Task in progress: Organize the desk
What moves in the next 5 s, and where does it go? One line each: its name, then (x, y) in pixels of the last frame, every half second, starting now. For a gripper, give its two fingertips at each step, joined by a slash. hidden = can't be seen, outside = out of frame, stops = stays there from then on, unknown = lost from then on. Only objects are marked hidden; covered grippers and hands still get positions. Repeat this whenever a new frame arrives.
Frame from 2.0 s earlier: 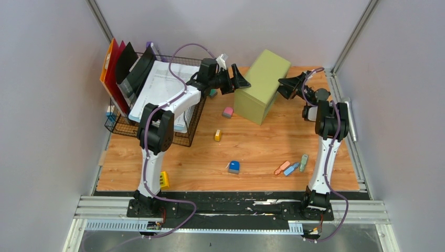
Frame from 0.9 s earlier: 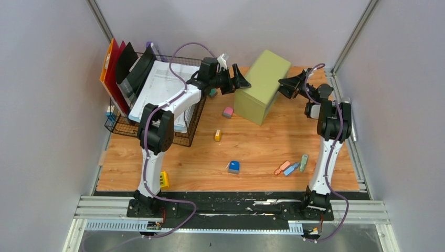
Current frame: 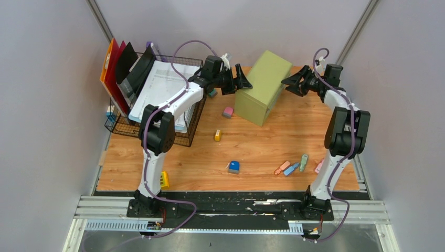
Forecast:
robot's right gripper: (282, 82)/(285, 88) (280, 81)/(287, 88) (277, 84)/(278, 91) (277, 84)/(274, 89) (277, 84)/(276, 89) (280, 82)/(281, 86) (279, 79)/(280, 85) (278, 77)/(275, 82) (279, 76)/(276, 82) (281, 77)/(279, 84) (282, 78)/(283, 85)

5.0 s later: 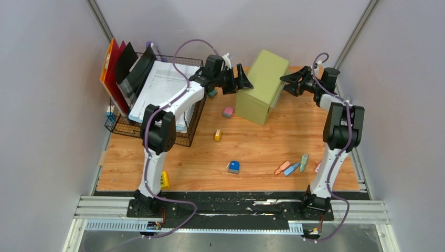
green upper drawer: (266, 87) (267, 87) (268, 88) (268, 88) (268, 88) (268, 88) (268, 88) (268, 88) (268, 88) (269, 88) (280, 93)
robot's right gripper: (282, 79)/(283, 85) (291, 80)/(292, 81) (290, 78)/(292, 82) (285, 80)/(288, 84) (283, 83)/(286, 88) (282, 85)/(286, 90) (282, 85)/(284, 88) (282, 85)/(283, 87) (283, 85)/(284, 88) (285, 86)/(286, 88) (294, 89)/(296, 91)

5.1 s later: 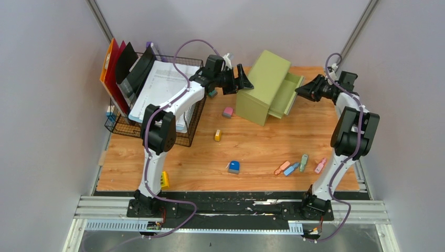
green highlighter: (304, 163) (304, 163) (304, 163) (304, 163) (305, 163) (309, 162) hidden hidden hidden (277, 95) (277, 95)
robot's left gripper: (239, 92)/(252, 88) (236, 90)/(250, 87) (222, 84)/(238, 88) (217, 90)/(233, 96) (216, 92)/(232, 98) (214, 91)/(230, 97) (213, 87)/(229, 94) (214, 86)/(229, 94) (208, 83)/(224, 92) (203, 84)/(218, 94) (202, 83)/(217, 94)
robot's right gripper: (296, 90)/(297, 92) (303, 95)/(311, 99) (300, 142)/(312, 141) (300, 155)/(312, 154) (301, 160)/(311, 158) (305, 157)/(310, 156) (310, 127)/(315, 126) (295, 85)/(299, 85) (284, 92)/(297, 91) (276, 135)/(286, 126) (276, 170)/(282, 156)

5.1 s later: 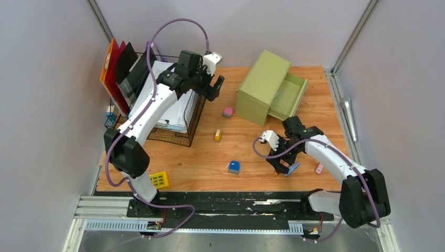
orange highlighter: (282, 168) hidden hidden (280, 122) (286, 97) (289, 100) stops
blue highlighter: (291, 169) (292, 169) (293, 172) (294, 173) (294, 173) (294, 173) (294, 173) (295, 171) (292, 144) (293, 90) (287, 96)
robot's left gripper: (202, 83)/(217, 94) (201, 82)/(217, 93) (201, 82)/(217, 93) (198, 81)/(214, 92) (198, 81)/(214, 93) (198, 81)/(214, 93) (198, 81)/(214, 92) (199, 81)/(215, 93) (199, 81)/(215, 93) (198, 81)/(214, 93) (194, 86)/(210, 99)
robot's right gripper: (277, 172)/(282, 157) (279, 177)/(281, 163) (278, 164)/(279, 159) (274, 115)/(276, 111) (277, 94)/(292, 86) (284, 136)/(296, 122) (288, 179)/(294, 163) (290, 179)/(292, 168) (282, 142)/(284, 138) (286, 85)/(293, 83) (274, 93)/(288, 86)

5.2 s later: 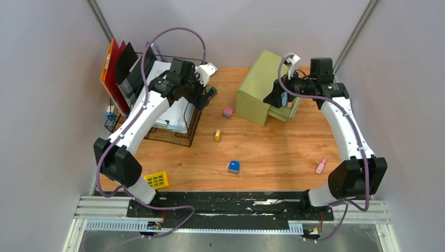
pink highlighter: (321, 166) (321, 166) (321, 166) (321, 166) (321, 166) (321, 166) (321, 166) (321, 166) (321, 166) (321, 129) (311, 102)
robot's left gripper: (195, 90)/(209, 104) (189, 86)/(203, 101) (179, 64)/(198, 79) (180, 60)/(198, 75) (183, 64)/(201, 79) (182, 65)/(199, 81) (180, 70)/(196, 87) (186, 63)/(200, 81) (191, 66)/(204, 84) (193, 67)/(208, 83) (190, 67)/(207, 81)
robot's right gripper: (264, 100)/(276, 89) (244, 124)/(252, 108) (269, 106)/(284, 95) (312, 104)/(331, 103) (306, 102)/(321, 103) (300, 100)/(311, 105) (317, 113)/(336, 113) (309, 160)/(327, 161) (309, 167)/(326, 168) (314, 152)/(318, 152) (303, 69)/(308, 69)

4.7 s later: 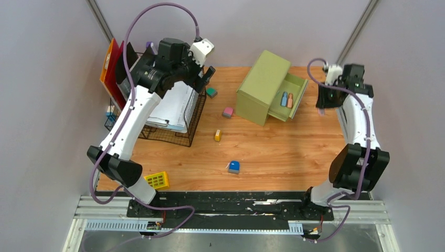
pink highlighter: (322, 107) (303, 97) (291, 90) (291, 90) hidden hidden hidden hidden hidden hidden hidden
robot's left gripper: (193, 67)/(209, 82) (190, 65)/(207, 80) (190, 67)/(207, 81) (191, 70)/(208, 84) (193, 73)/(210, 87) (202, 71)/(217, 84) (224, 66)/(239, 72) (238, 75)/(250, 75) (240, 80)/(252, 80) (240, 83)/(252, 83) (237, 78)/(250, 79)
robot's right gripper: (317, 107)/(321, 107) (290, 76)/(294, 76) (286, 87)/(304, 86) (306, 99)/(324, 101) (289, 96)/(305, 96) (275, 90)/(288, 91) (277, 95)/(283, 102) (268, 95)/(272, 101) (266, 97)/(267, 98) (275, 100)/(275, 102) (288, 101)/(292, 108)

